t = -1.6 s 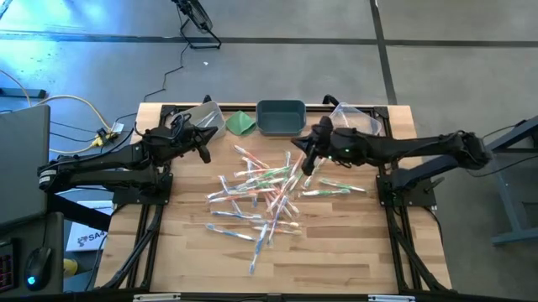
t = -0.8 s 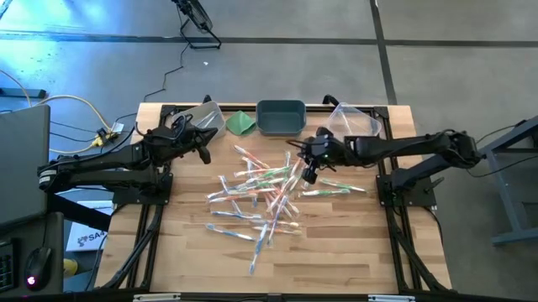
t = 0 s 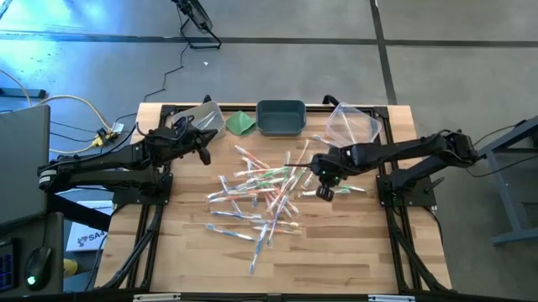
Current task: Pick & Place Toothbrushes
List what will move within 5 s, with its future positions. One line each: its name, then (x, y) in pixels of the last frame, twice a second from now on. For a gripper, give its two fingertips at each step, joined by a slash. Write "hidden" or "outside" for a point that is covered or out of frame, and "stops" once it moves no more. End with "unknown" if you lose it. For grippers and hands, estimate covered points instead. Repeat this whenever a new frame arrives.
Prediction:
robot's left gripper: (217, 131)/(217, 131) (217, 131)/(217, 131) (217, 131)/(217, 131) (217, 131)/(217, 131) (217, 131)/(217, 131) (221, 140)/(221, 140) (223, 149)/(223, 149) (228, 179)/(228, 179) (225, 186)/(225, 186) (229, 197)/(229, 197) (232, 203)/(232, 206)
robot's right gripper: (320, 179)/(320, 179) (324, 183)/(326, 179) (302, 190)/(302, 185) (305, 143)/(307, 137) (299, 154)/(299, 148) (291, 148)/(292, 143) (289, 134)/(291, 129) (290, 132)/(292, 127) (293, 124)/(295, 120) stops

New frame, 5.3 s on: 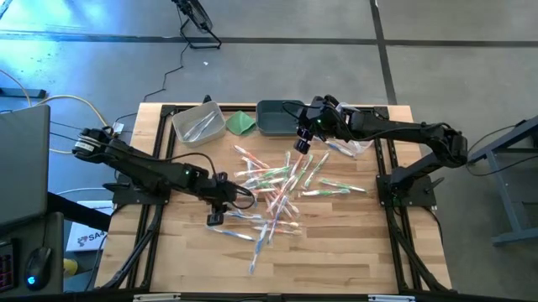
blue wrapped toothbrush: (236, 215) (236, 215) (236, 215) (234, 214) (226, 204) (212, 170) (202, 134) (196, 115) (197, 118) (199, 126) (199, 128)
robot's left gripper: (232, 203)/(231, 210) (231, 210)/(231, 217) (232, 212)/(232, 219) (231, 216)/(231, 216) (221, 211)/(221, 211) (215, 170)/(215, 171) (201, 124)/(201, 125) (194, 110)/(195, 111) (199, 115)/(200, 115) (197, 123)/(197, 123) (195, 128)/(196, 129)

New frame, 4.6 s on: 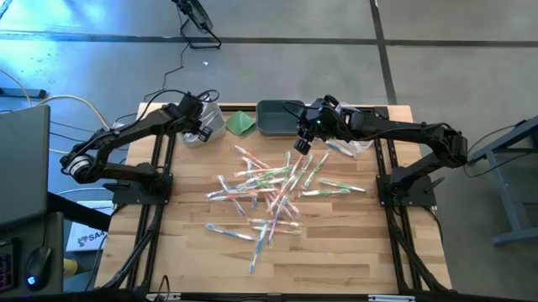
robot's left gripper: (197, 123)/(197, 124) (195, 127)/(197, 128) (196, 122)/(201, 125) (200, 114)/(205, 117) (205, 116)/(210, 119) (221, 112)/(221, 112) (228, 118)/(228, 118) (233, 127)/(234, 127) (231, 124)/(231, 124) (230, 123)/(231, 124) (234, 132)/(235, 132)
robot's right gripper: (294, 127)/(297, 123) (294, 127)/(297, 123) (294, 127)/(297, 123) (293, 126)/(295, 122) (293, 126)/(296, 121) (293, 126)/(296, 121) (293, 127)/(295, 123) (287, 126)/(289, 122) (284, 127)/(284, 127) (292, 121)/(292, 121) (303, 127)/(303, 127)

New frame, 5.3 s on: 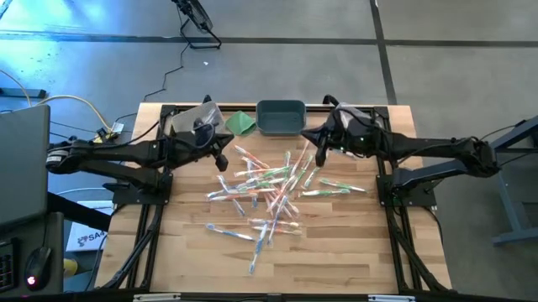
robot's left gripper: (234, 136)/(234, 136) (234, 142)/(234, 143) (235, 144)/(235, 145) (238, 154)/(238, 154) (240, 158)/(240, 158) (236, 168)/(236, 168) (230, 174)/(230, 174) (219, 175)/(219, 175) (219, 169)/(219, 169) (233, 155)/(233, 155) (235, 163)/(235, 163)
robot's right gripper: (301, 133)/(301, 133) (299, 139)/(299, 138) (301, 130)/(301, 130) (299, 131)/(299, 131) (298, 136)/(298, 136) (300, 133)/(300, 133) (302, 128)/(302, 128) (302, 130)/(302, 130) (303, 132)/(303, 132) (308, 141)/(308, 141) (308, 141)/(308, 141)

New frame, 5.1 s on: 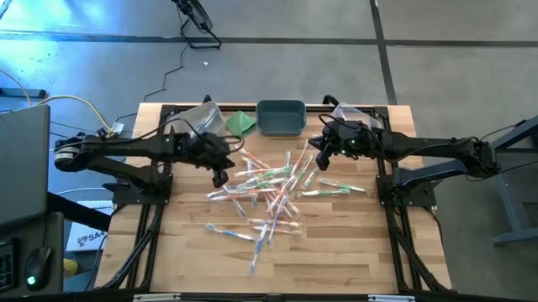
orange wrapped toothbrush: (233, 197) (233, 197) (233, 197) (233, 197) (233, 197) (233, 197) (233, 197) (233, 197) (233, 198) (233, 197) (239, 180)
robot's left gripper: (234, 165)/(234, 165) (227, 182)/(227, 182) (227, 186)/(227, 188) (225, 189)/(226, 193) (222, 197)/(222, 202) (223, 197)/(224, 202) (225, 197)/(225, 201) (225, 197)/(226, 201) (224, 199)/(225, 201) (222, 202)/(222, 203) (230, 183)/(231, 184)

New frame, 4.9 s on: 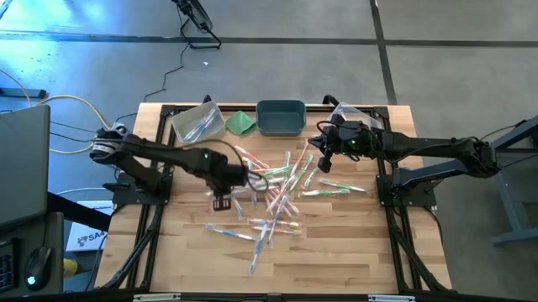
orange wrapped toothbrush: (234, 190) (257, 145) (262, 112) (266, 106) (269, 100) (275, 104) (281, 106) stops
robot's left gripper: (227, 189)/(227, 190) (248, 149)/(248, 150) (256, 120)/(256, 121) (251, 99)/(251, 100) (263, 107)/(263, 107) (273, 113)/(273, 114) (278, 116)/(278, 117) (278, 116)/(278, 117) (278, 111)/(278, 117) (271, 102)/(273, 111) (257, 97)/(258, 99)
robot's right gripper: (308, 141)/(308, 141) (308, 141)/(308, 141) (305, 137)/(305, 137) (286, 122)/(286, 122) (281, 109)/(281, 109) (279, 110)/(284, 104) (279, 111)/(282, 104) (281, 106)/(281, 105) (281, 105)/(282, 105) (283, 103)/(283, 103) (281, 98)/(282, 98)

